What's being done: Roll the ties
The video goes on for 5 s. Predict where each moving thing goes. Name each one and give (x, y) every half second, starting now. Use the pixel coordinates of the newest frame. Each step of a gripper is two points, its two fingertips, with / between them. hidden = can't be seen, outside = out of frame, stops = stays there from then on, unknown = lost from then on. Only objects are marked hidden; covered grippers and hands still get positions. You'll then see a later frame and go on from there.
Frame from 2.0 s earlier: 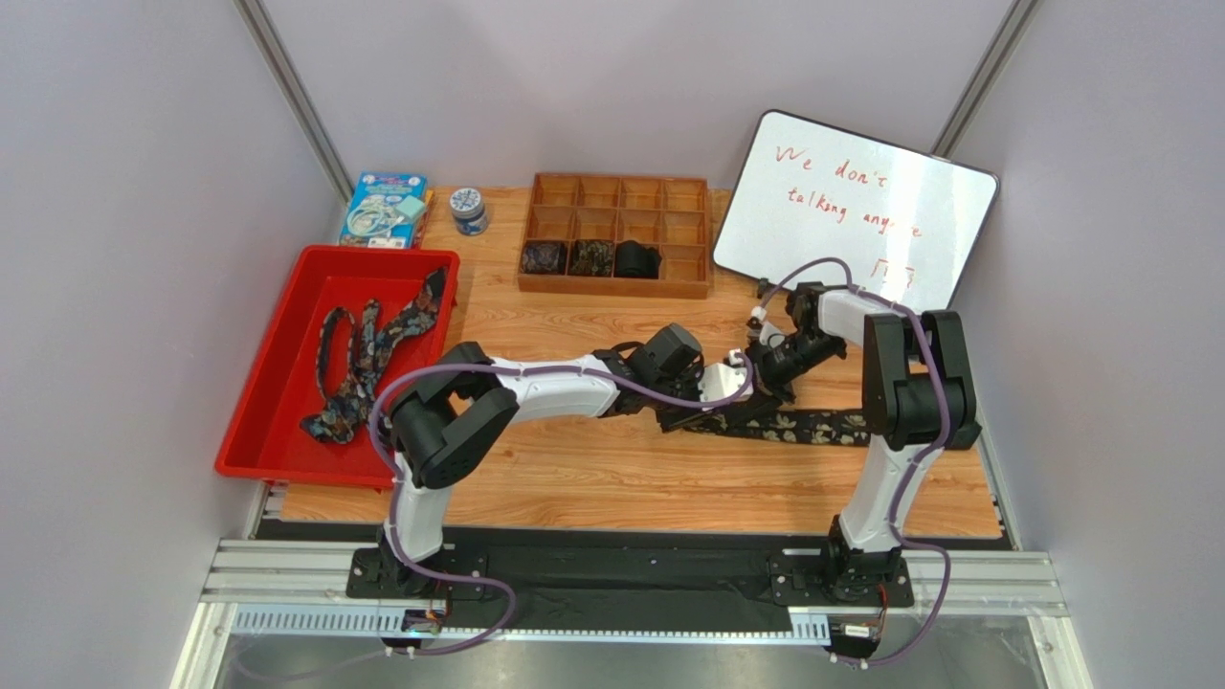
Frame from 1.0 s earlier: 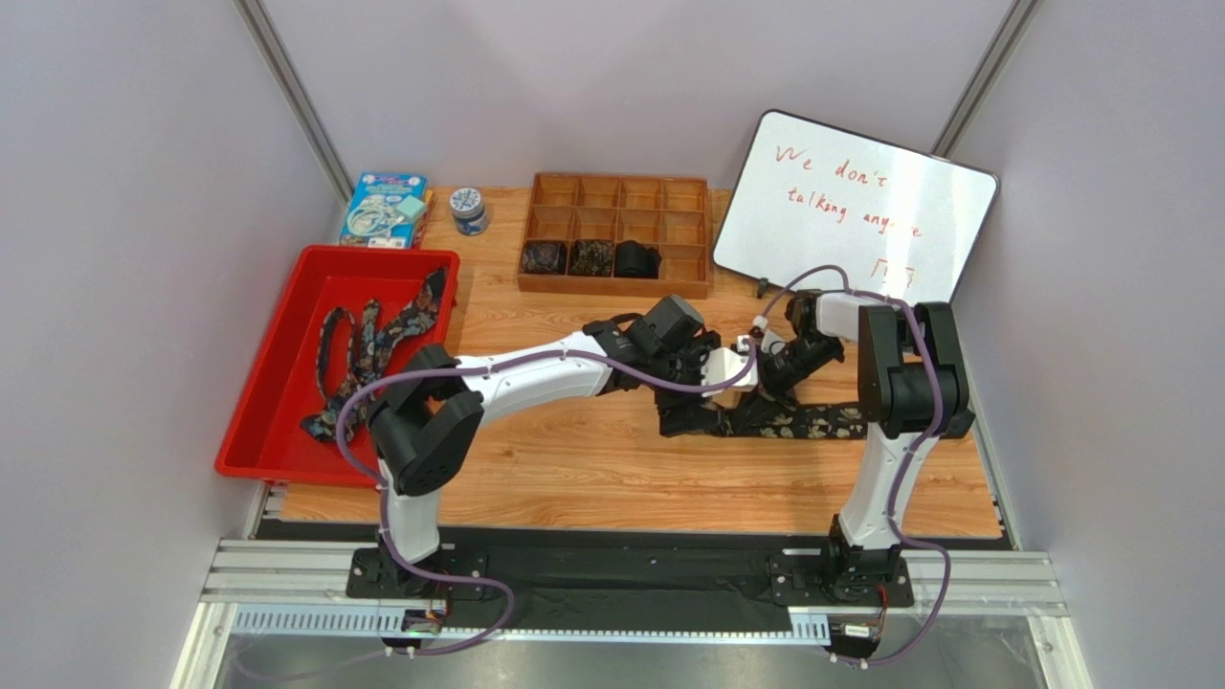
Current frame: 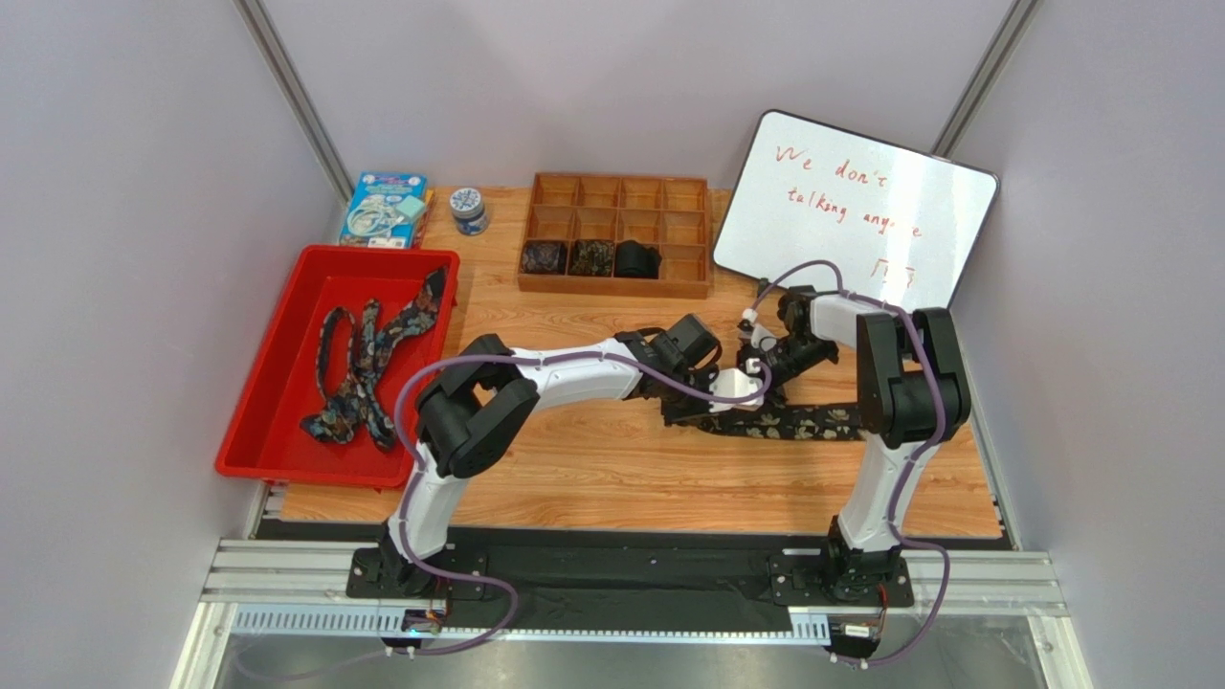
robot's left gripper: (697, 417)/(697, 422) (689, 409)/(692, 428) (693, 401)/(697, 436) (699, 415)/(700, 420) (693, 409)/(694, 429) (665, 405)/(667, 433) (677, 395)/(679, 425) (701, 413)/(700, 425) (699, 420)/(698, 423) (699, 419)/(698, 423) (689, 409)/(688, 431)

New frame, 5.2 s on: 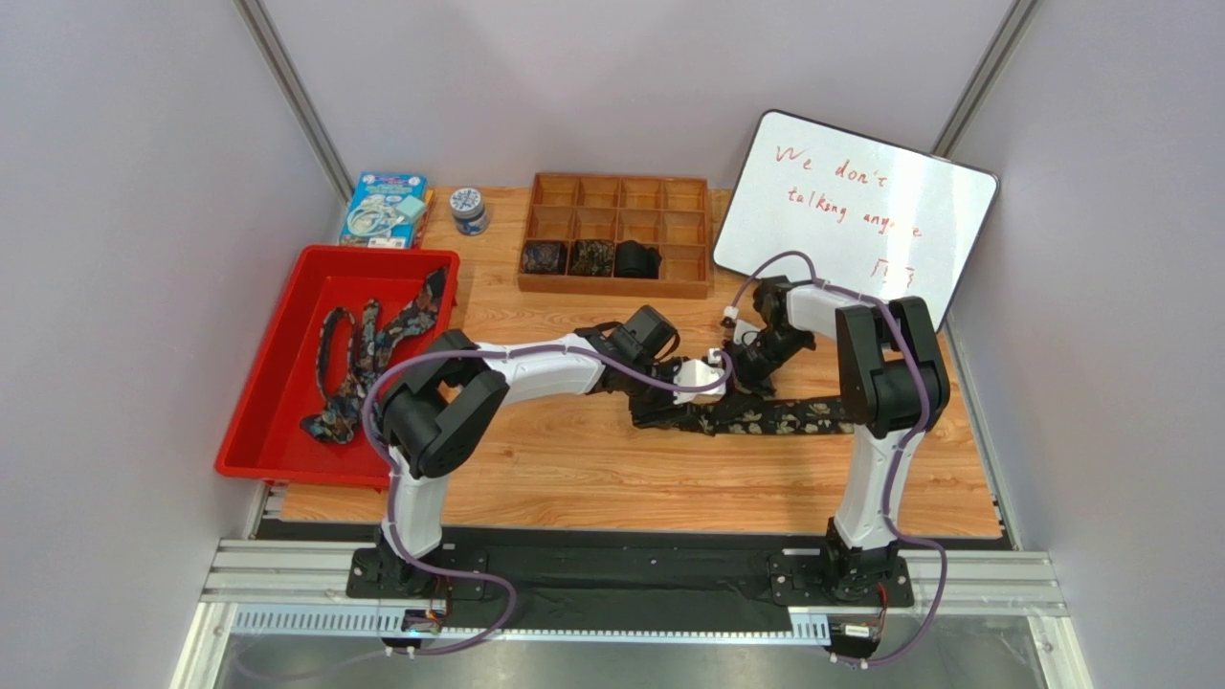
robot's left gripper: (670, 405)/(670, 429) (665, 412)/(666, 427) (685, 409)/(685, 421) (706, 411)/(708, 425) (709, 417)/(713, 437) (704, 421)/(708, 439) (690, 408)/(693, 420) (692, 412)/(692, 423) (693, 414)/(693, 439) (702, 413)/(706, 433) (702, 415)/(704, 421)

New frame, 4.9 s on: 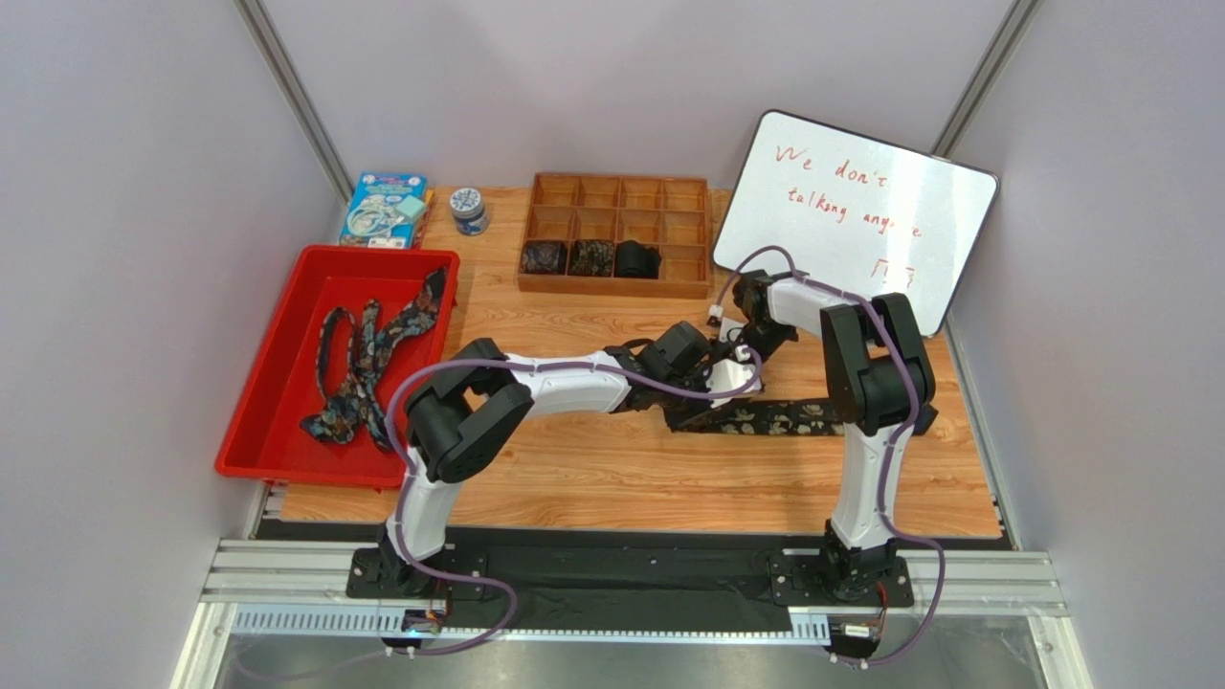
robot's right gripper: (709, 420)/(711, 420) (717, 390)/(729, 396) (704, 406)/(718, 416) (697, 400)/(711, 411) (694, 399)/(704, 410) (696, 402)/(696, 402) (720, 407)/(720, 407) (702, 394)/(712, 403) (698, 393)/(707, 405) stops

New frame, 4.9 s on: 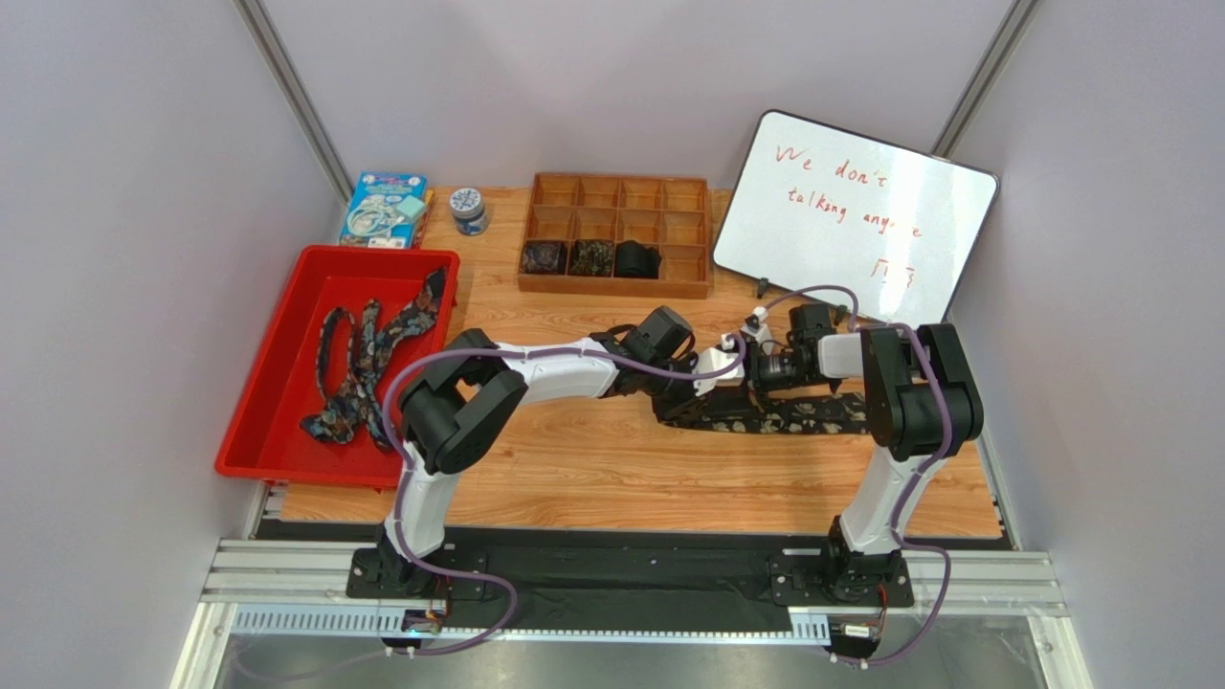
dark floral tie: (804, 413) (804, 415) (802, 415) (800, 415) (800, 415) (797, 414) (790, 410) (789, 410) (785, 400) stops
robot's left gripper: (695, 416)/(696, 422) (695, 417)/(696, 423) (691, 415)/(692, 422) (688, 411)/(690, 421) (687, 413)/(687, 418) (686, 413)/(687, 418) (682, 411)/(683, 416) (679, 404)/(682, 420) (677, 404)/(681, 431) (675, 420)/(675, 425) (668, 427)/(668, 432)
robot's right gripper: (695, 398)/(702, 409) (692, 400)/(697, 409) (694, 405)/(694, 405) (712, 418)/(712, 418) (710, 414)/(713, 418) (691, 403)/(702, 414) (685, 402)/(685, 402) (692, 409)/(692, 409) (704, 416)/(704, 416) (703, 415)/(704, 416) (692, 399)/(706, 408)

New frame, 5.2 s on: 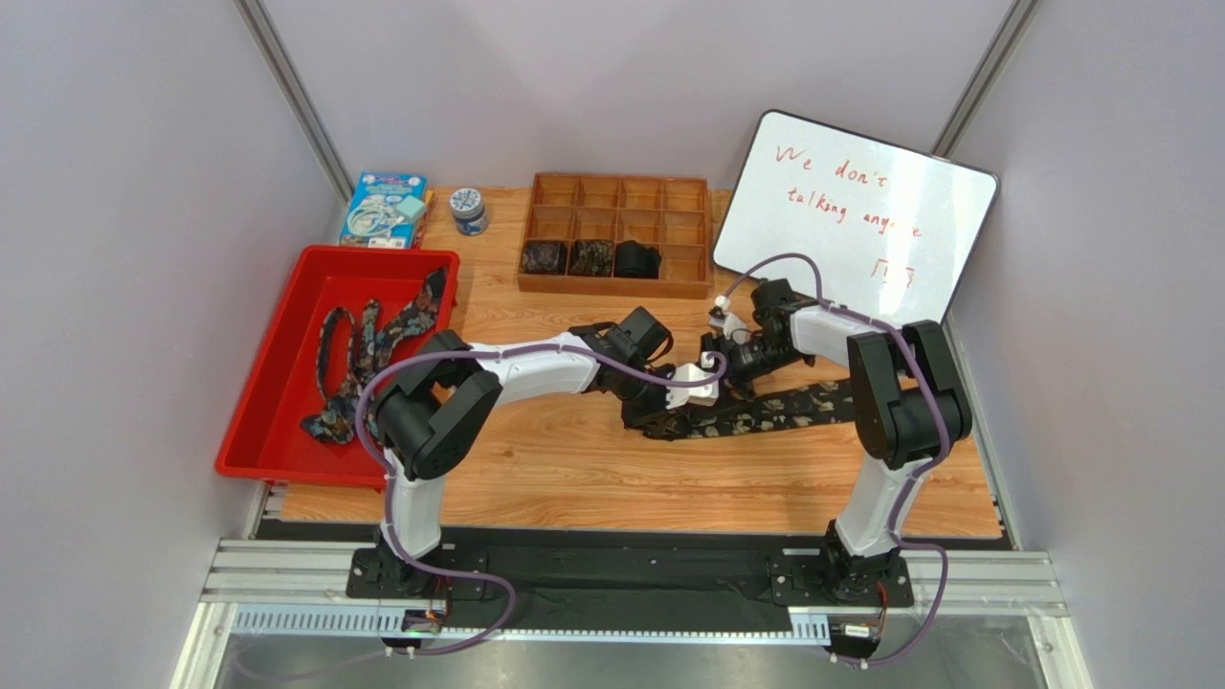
robot's left gripper: (662, 428)/(661, 433) (656, 426)/(655, 431) (645, 403)/(647, 431) (652, 402)/(658, 430) (666, 412)/(671, 424) (665, 412)/(667, 420) (662, 410)/(664, 419) (662, 409)/(663, 418) stops

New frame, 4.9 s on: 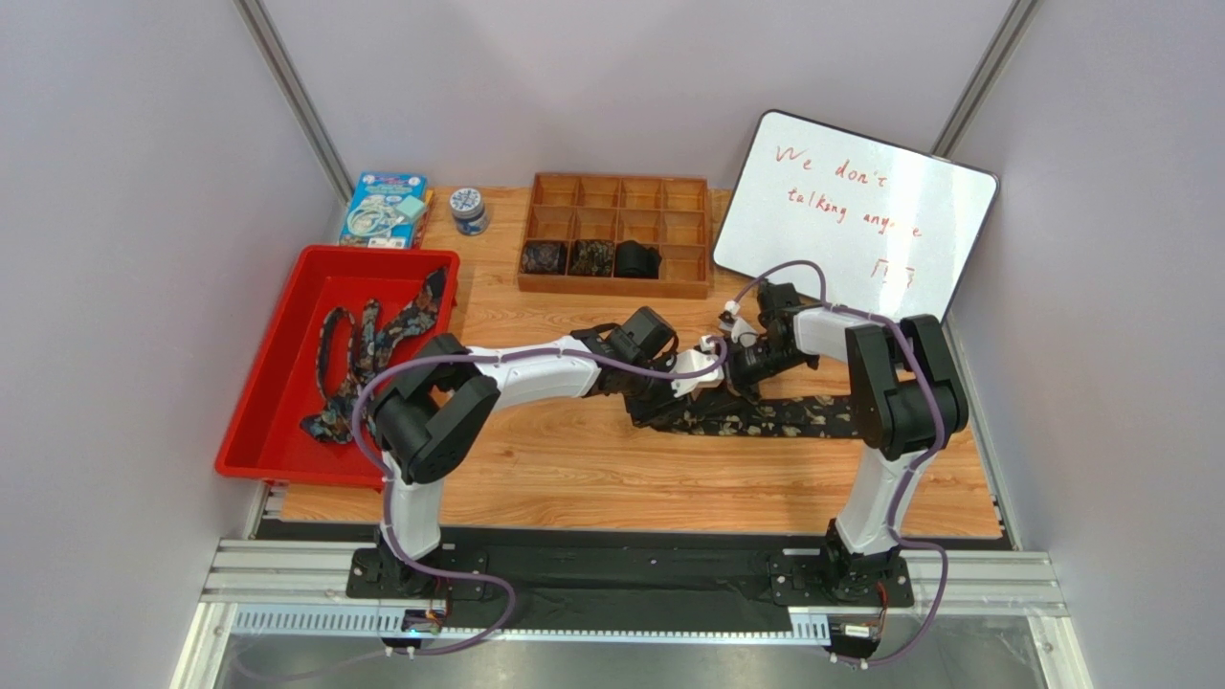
dark floral tie: (781, 415) (784, 415) (785, 418) (785, 422) (785, 423) (785, 425) (781, 422) (756, 405) (751, 398) stops
robot's left gripper: (658, 403)/(663, 423) (659, 398)/(666, 428) (684, 401)/(690, 425) (706, 408)/(709, 424) (706, 412)/(708, 426) (707, 412)/(708, 426) (705, 410)/(707, 424) (674, 401)/(678, 418) (651, 397)/(660, 434) (669, 395)/(679, 435) (674, 409)/(676, 419)
robot's right gripper: (695, 412)/(695, 412) (707, 419)/(707, 419) (705, 422)/(705, 422) (704, 422)/(704, 422) (720, 410)/(726, 413) (726, 396)/(741, 406) (721, 414)/(721, 414) (697, 405)/(697, 405) (701, 413)/(701, 413) stops

